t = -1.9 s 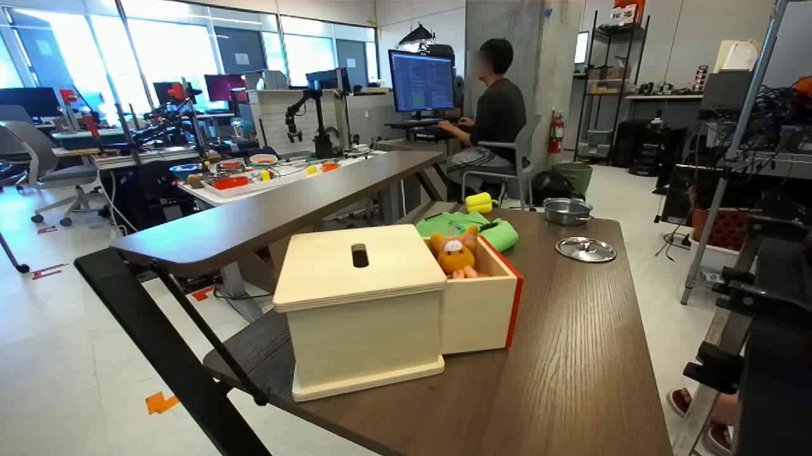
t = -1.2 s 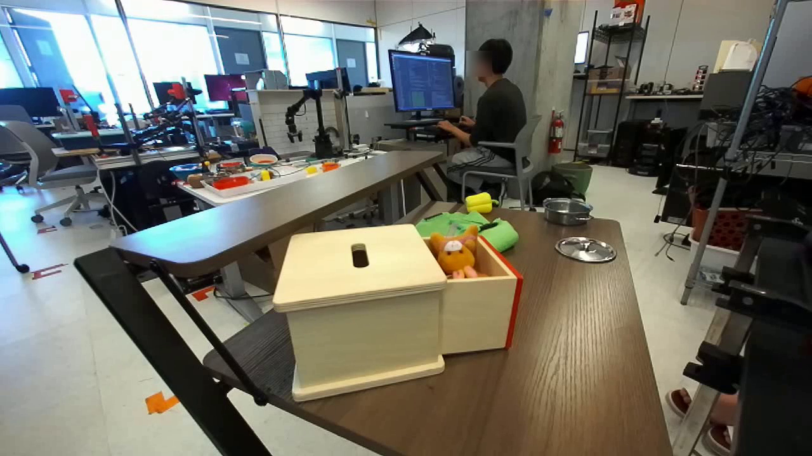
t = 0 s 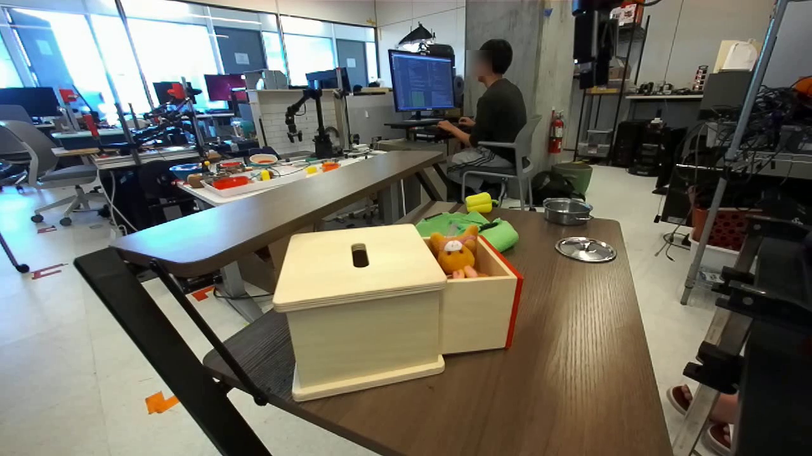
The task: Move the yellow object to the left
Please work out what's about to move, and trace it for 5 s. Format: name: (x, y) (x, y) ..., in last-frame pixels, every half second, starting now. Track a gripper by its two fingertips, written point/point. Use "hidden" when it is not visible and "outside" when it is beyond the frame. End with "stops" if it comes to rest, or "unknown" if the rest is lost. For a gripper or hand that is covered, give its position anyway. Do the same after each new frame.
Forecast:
yellow toy pepper: (478, 203) (478, 203) (478, 203) (478, 203) (478, 203) (478, 203) (478, 203) (478, 203) (478, 203) (476, 195) (471, 179)
gripper: (602, 84)/(589, 88) (583, 96)/(568, 102) (570, 112)/(555, 123) (526, 149)/(511, 163) (498, 162)/(484, 174) (495, 173)/(484, 183) (499, 182)/(489, 190) (493, 187)/(484, 196) (487, 198)/(481, 205) (488, 196)/(483, 202) (484, 177)/(479, 182)

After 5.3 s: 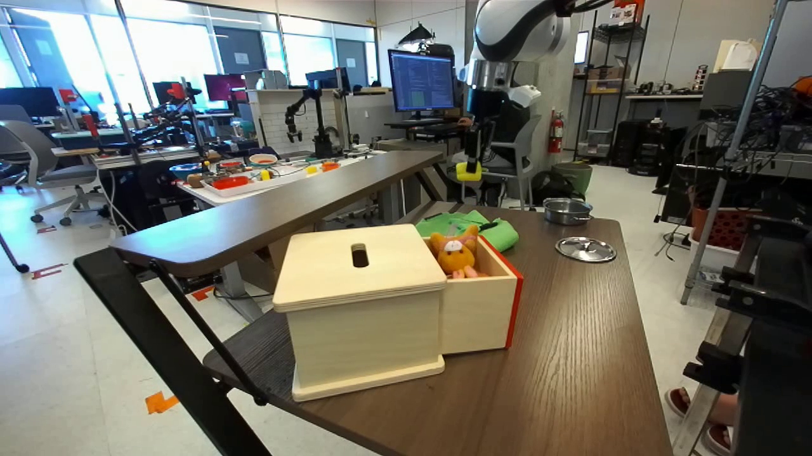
yellow toy pepper: (468, 171) (458, 166) (471, 167) (503, 189) (570, 223) (604, 231) (606, 220) (594, 222) (574, 234) (562, 246) (560, 257)
gripper: (478, 167)/(473, 172) (465, 160)/(460, 165) (479, 161)/(477, 166) (505, 179)/(508, 187) (563, 210)/(575, 221) (622, 233)/(640, 249) (610, 206)/(618, 221) (601, 207)/(609, 222) (576, 220)/(580, 233) (564, 237)/(567, 250) (555, 219)/(560, 241)

